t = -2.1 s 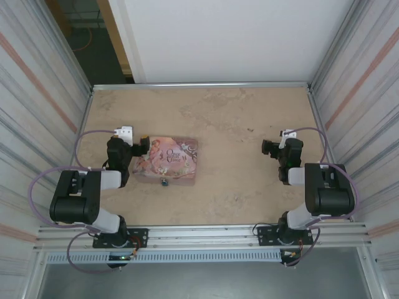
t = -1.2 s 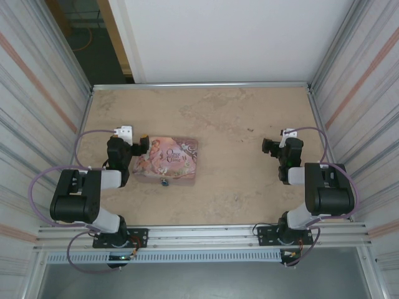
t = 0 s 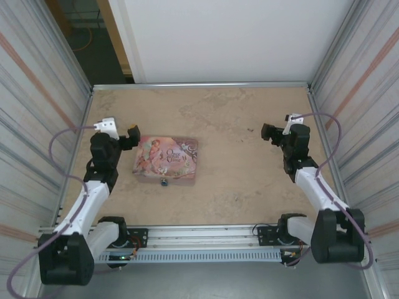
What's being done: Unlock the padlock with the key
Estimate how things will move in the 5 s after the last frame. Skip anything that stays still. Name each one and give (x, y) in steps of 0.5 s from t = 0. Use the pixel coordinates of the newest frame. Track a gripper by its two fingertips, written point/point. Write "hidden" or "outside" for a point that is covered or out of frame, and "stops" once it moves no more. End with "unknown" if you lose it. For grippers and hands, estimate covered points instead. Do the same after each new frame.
pink illustrated box: (165, 160) (165, 160) (165, 160) (165, 160) (178, 158) (190, 154) (197, 148) stops
small blue padlock: (165, 183) (165, 183) (165, 183) (165, 183) (177, 180) (194, 175) (201, 169) stops
robot's left gripper: (111, 129)/(134, 126) (126, 154)/(144, 147) (135, 162)/(151, 154) (136, 165)/(152, 157) (148, 167)/(165, 162) (165, 170)/(183, 167) (172, 162)/(189, 158) (165, 154)/(181, 151) (153, 164)/(170, 162) (152, 167)/(168, 164) (151, 167)/(168, 164)
robot's right gripper: (268, 125)/(289, 128) (232, 147)/(250, 151) (194, 163)/(213, 163) (181, 165)/(200, 166) (186, 160)/(204, 162) (202, 149)/(219, 153) (208, 138)/(224, 143) (226, 144)/(245, 148) (234, 191)/(248, 193) (236, 198)/(244, 199) (234, 197)/(240, 198)

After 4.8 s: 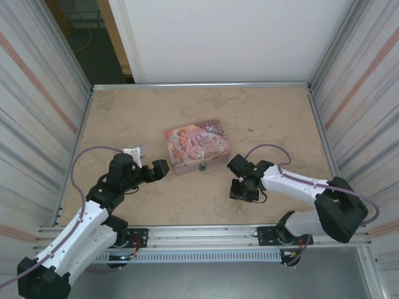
small metal key: hidden hidden hidden (223, 179) (213, 164) (206, 164) (206, 164) (200, 164) (195, 163) (190, 163) (183, 161)
robot's left gripper: (151, 167)/(168, 164) (151, 167)/(168, 164) (150, 168)/(167, 164) (152, 162)/(167, 161) (180, 154)/(189, 157) (196, 155)/(203, 157) (204, 156)/(208, 158) (208, 158)/(208, 158) (186, 145)/(187, 145) (186, 151)/(186, 151) (186, 154)/(186, 154)
robot's right gripper: (234, 197)/(240, 198) (235, 198)/(238, 199) (236, 198)/(236, 198) (227, 185)/(228, 185) (214, 164)/(214, 164) (208, 166)/(209, 166) (208, 166)/(208, 166) (209, 165)/(209, 165) (212, 156)/(219, 154) (193, 162)/(196, 157) (186, 161)/(188, 158)

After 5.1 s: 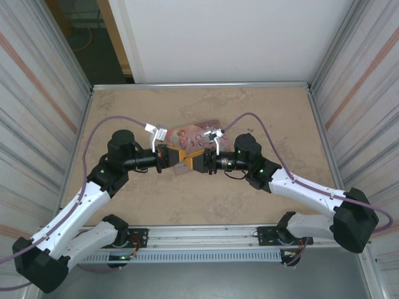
small blue padlock: hidden hidden hidden (203, 167) (203, 167) (203, 166) (194, 165) (186, 164) stops
small metal key: (183, 161) (183, 161) (196, 153) (209, 146) (217, 141) (215, 139) (209, 146) (199, 154) (200, 150) (205, 147) (205, 147)
robot's left gripper: (186, 154)/(186, 154) (186, 155)/(186, 155) (185, 154)/(187, 155) (178, 157)/(184, 161) (185, 172)/(193, 172) (185, 171)/(195, 170) (181, 163)/(190, 161) (178, 155)/(187, 152) (169, 157)/(179, 158) (164, 167)/(176, 171) (169, 171)/(180, 175)
robot's right gripper: (186, 161)/(187, 158) (186, 161)/(187, 160) (187, 161)/(187, 161) (211, 149)/(211, 149) (218, 144)/(218, 144) (215, 141)/(215, 141) (214, 146)/(214, 146) (200, 158)/(200, 158) (202, 152)/(202, 152) (206, 150)/(206, 150) (206, 152)/(206, 152)

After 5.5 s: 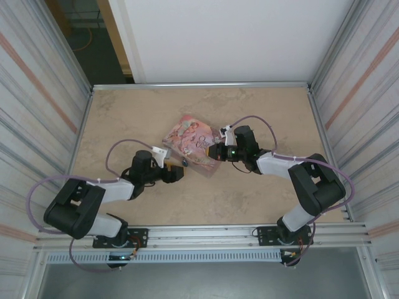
pink illustrated box: (196, 145) (196, 145) (196, 145) (196, 145) (196, 145) (196, 145) (196, 145) (196, 145) (197, 145) (200, 149) (199, 153)
small metal key: (205, 148) (205, 148) (205, 148) (205, 148) (205, 148) (205, 148) (205, 148) (205, 148) (206, 149) (211, 152) (211, 164)
robot's left gripper: (176, 166)/(185, 169) (179, 163)/(187, 165) (183, 163)/(189, 166) (184, 163)/(189, 166) (186, 165)/(191, 167) (186, 165)/(191, 167) (185, 163)/(190, 165) (186, 163)/(191, 165) (187, 163)/(190, 164) (189, 167)/(193, 168) (190, 171)/(194, 170)
robot's right gripper: (206, 151)/(206, 151) (206, 152)/(206, 152) (206, 152)/(206, 152) (206, 152)/(206, 152) (206, 152)/(206, 152) (206, 151)/(206, 151) (206, 152)/(206, 152) (206, 151)/(206, 151) (207, 151)/(207, 151) (213, 153)/(213, 153) (213, 166)/(213, 166)

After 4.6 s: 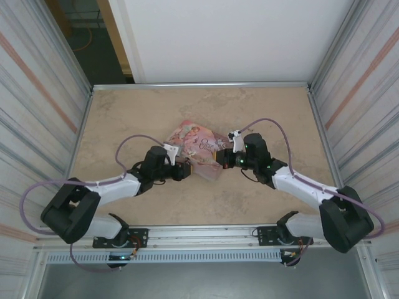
small metal key: (213, 153) (210, 167) (205, 173) (201, 173) (197, 173) (195, 173) (194, 173) (195, 173) (196, 174) (195, 173) (194, 172)
robot's right gripper: (214, 154)/(214, 154) (212, 170)/(212, 170) (204, 182)/(204, 182) (200, 179)/(200, 179) (198, 176)/(198, 176) (197, 174)/(197, 174) (197, 174)/(197, 174) (198, 175)/(198, 175) (199, 176)/(199, 176) (197, 175)/(197, 175) (196, 174)/(196, 174)

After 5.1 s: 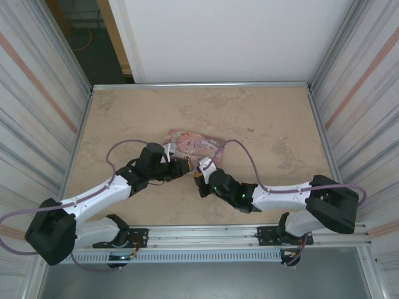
pink illustrated box: (193, 153) (193, 153) (193, 152) (193, 151) (193, 149) (193, 147) (194, 146) (197, 146) (201, 145) stops
small blue padlock: (189, 162) (189, 162) (189, 161) (189, 160) (188, 158) (189, 156) (190, 154) (194, 159) (198, 164) (202, 169) (201, 171)
small metal key: (194, 171) (194, 171) (194, 170) (193, 168) (193, 166) (193, 164) (193, 161) (197, 164) (201, 168) (204, 171) (203, 174)
robot's left gripper: (188, 169)/(191, 168) (188, 169)/(191, 168) (188, 169)/(192, 167) (188, 168)/(191, 167) (188, 166)/(191, 164) (189, 163)/(192, 162) (190, 162)/(193, 161) (195, 165)/(198, 163) (200, 171)/(204, 168) (195, 167)/(201, 164) (177, 172)/(182, 169)
robot's right gripper: (196, 174)/(196, 174) (196, 173)/(196, 173) (196, 172)/(196, 172) (195, 171)/(195, 171) (194, 168)/(194, 168) (193, 165)/(193, 165) (194, 164)/(194, 164) (199, 166)/(199, 166) (205, 171)/(205, 171) (205, 173)/(205, 173) (205, 175)/(205, 175)

